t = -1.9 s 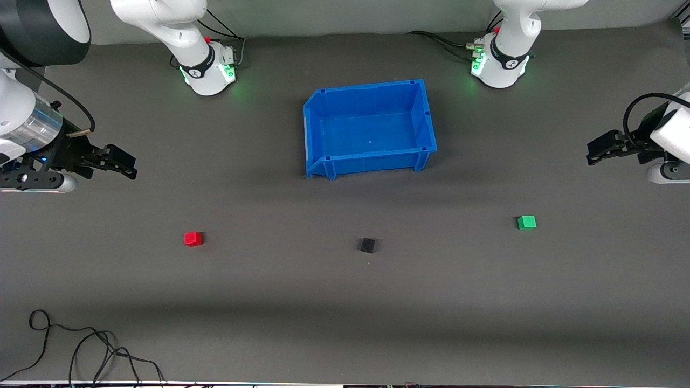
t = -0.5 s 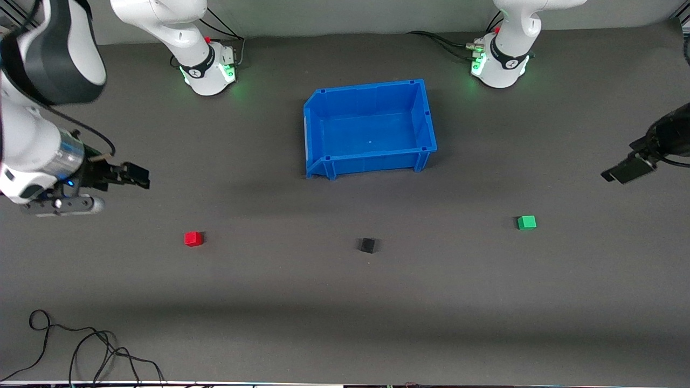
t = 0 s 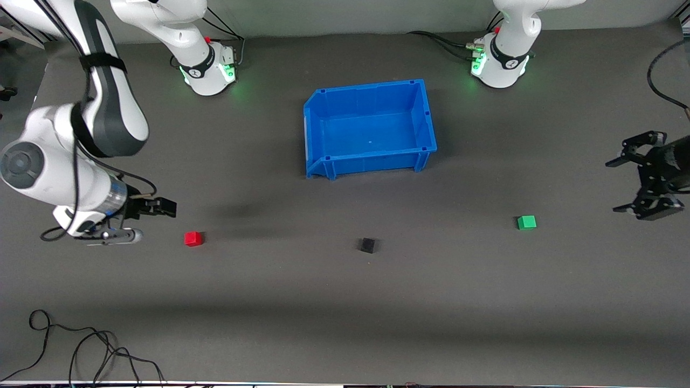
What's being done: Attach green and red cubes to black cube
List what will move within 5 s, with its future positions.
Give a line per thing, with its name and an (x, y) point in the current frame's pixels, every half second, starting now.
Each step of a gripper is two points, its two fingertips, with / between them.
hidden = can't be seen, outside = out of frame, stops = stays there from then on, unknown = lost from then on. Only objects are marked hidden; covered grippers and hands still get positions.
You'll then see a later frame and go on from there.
red cube: (193, 238) (193, 238) (193, 238) (193, 238) (193, 238) (193, 238) hidden (207, 240) (227, 241) (261, 243) (295, 245)
green cube: (526, 222) (526, 222) (526, 222) (526, 222) (526, 222) (526, 222) (530, 226) (536, 230) (515, 234) (474, 238) (433, 242)
robot's left gripper: (616, 209)/(609, 167) (604, 225)/(594, 187) (566, 231)/(557, 200) (547, 232)/(540, 204) (536, 233)/(529, 206) (532, 232)/(527, 211) (533, 232)/(530, 221) (542, 240)/(539, 228) (535, 242)/(532, 230) (481, 252)/(479, 240) (436, 253)/(435, 242)
robot's right gripper: (141, 216)/(174, 215) (163, 231)/(193, 230) (176, 238)/(204, 237) (180, 242)/(204, 241) (184, 243)/(203, 242) (186, 243)/(202, 242) (187, 244)/(198, 243) (191, 242)/(201, 245) (228, 241)/(236, 248) (259, 241)/(264, 251) (294, 244)/(295, 256)

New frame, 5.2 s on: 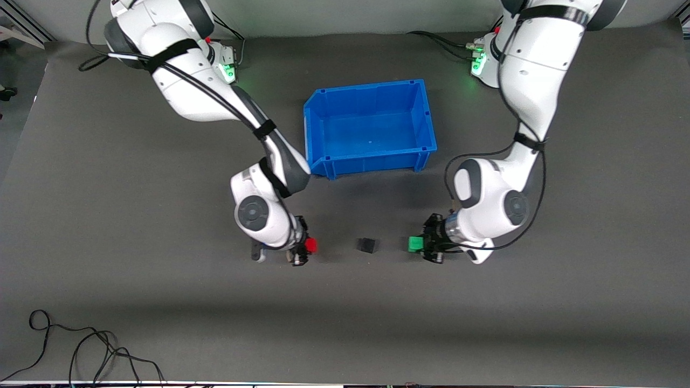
red cube: (309, 246) (324, 242) (339, 239) (343, 239) (345, 240) (346, 237) (348, 236) (348, 238) (348, 241) stops
green cube: (415, 244) (401, 244) (387, 244) (378, 244) (370, 245) (368, 245) (368, 245) (369, 248) (369, 253) (373, 252) (374, 251)
robot's left gripper: (416, 252)/(417, 240) (394, 250)/(395, 239) (385, 251)/(387, 240) (380, 252)/(381, 241) (371, 252)/(371, 241) (370, 252)/(370, 241) (371, 252)/(371, 240) (380, 261)/(379, 239) (437, 274)/(437, 242) (509, 256)/(524, 227) (565, 223)/(595, 206)
robot's right gripper: (309, 241)/(309, 253) (328, 244)/(325, 256) (339, 234)/(337, 245) (342, 236)/(339, 248) (343, 233)/(341, 244) (344, 232)/(342, 243) (345, 231)/(343, 242) (346, 233)/(344, 244) (346, 236)/(344, 249) (367, 218)/(371, 246) (326, 196)/(342, 226)

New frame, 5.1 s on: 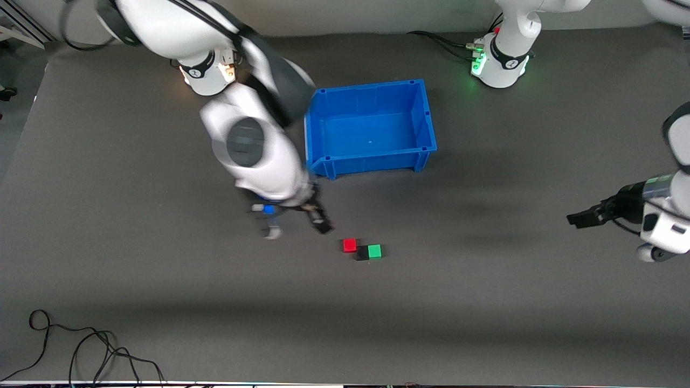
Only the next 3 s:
robot's left gripper: (570, 219)/(602, 205) (590, 189)/(631, 185) (597, 172)/(643, 170) (598, 171)/(644, 171) (593, 165)/(639, 166) (588, 163)/(634, 163) (589, 159)/(634, 160)
robot's right gripper: (309, 192)/(326, 223) (171, 167)/(204, 187) (93, 166)/(136, 170) (107, 183)/(148, 184) (94, 182)/(135, 181) (90, 182)/(131, 182) (96, 175)/(137, 174)

